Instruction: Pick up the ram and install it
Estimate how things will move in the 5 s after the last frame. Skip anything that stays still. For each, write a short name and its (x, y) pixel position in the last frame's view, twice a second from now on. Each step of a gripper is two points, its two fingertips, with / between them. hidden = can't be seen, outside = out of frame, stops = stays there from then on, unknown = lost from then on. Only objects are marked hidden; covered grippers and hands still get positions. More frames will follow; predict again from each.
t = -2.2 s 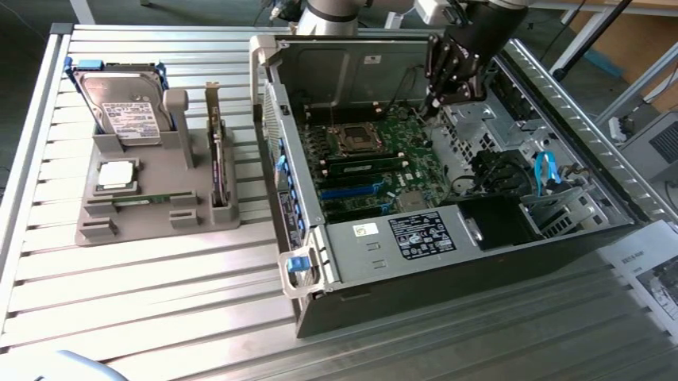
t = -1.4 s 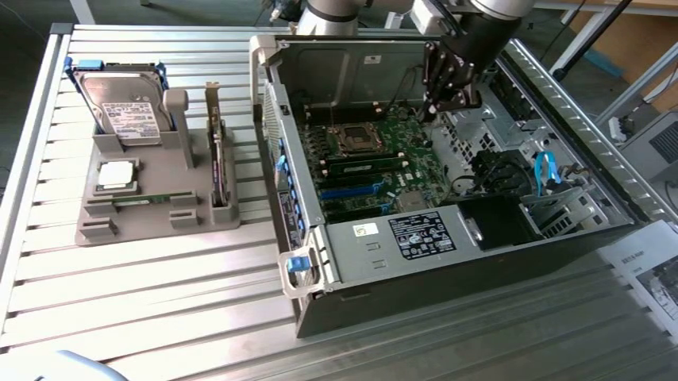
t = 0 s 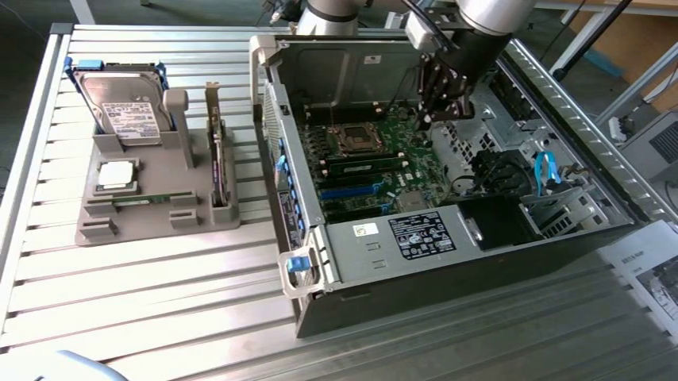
gripper: (421, 126)/(421, 126) (420, 129)/(420, 129) (418, 132)/(418, 132) (417, 135)/(417, 135) (416, 138)/(416, 138) (414, 140)/(414, 140) (413, 142)/(413, 142) (412, 144)/(412, 144) (411, 147)/(411, 147) stops

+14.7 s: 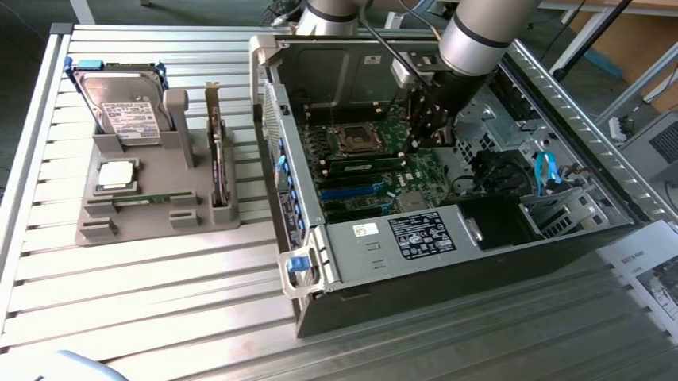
gripper: (409, 151)/(409, 151) (410, 149)/(410, 149) (411, 147)/(411, 147) (411, 146)/(411, 146) (411, 146)/(411, 146) (410, 146)/(410, 146) (407, 146)/(407, 146) (403, 146)/(403, 146) (400, 147)/(400, 147) (396, 147)/(396, 147) (392, 148)/(392, 148)

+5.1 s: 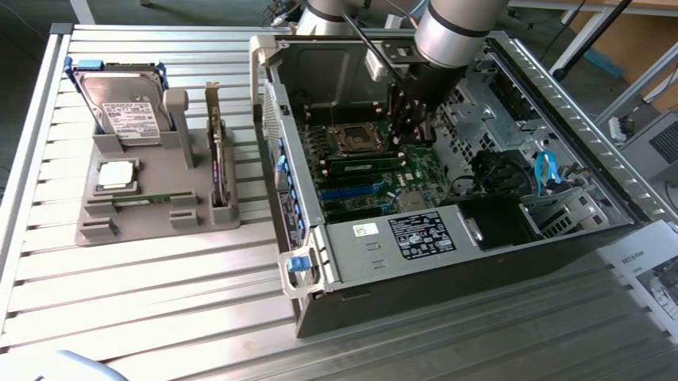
gripper: (392, 148)/(392, 148) (388, 148)/(388, 148) (384, 148)/(384, 148) (380, 149)/(380, 149) (377, 149)/(377, 149) (375, 149)/(375, 149) stops

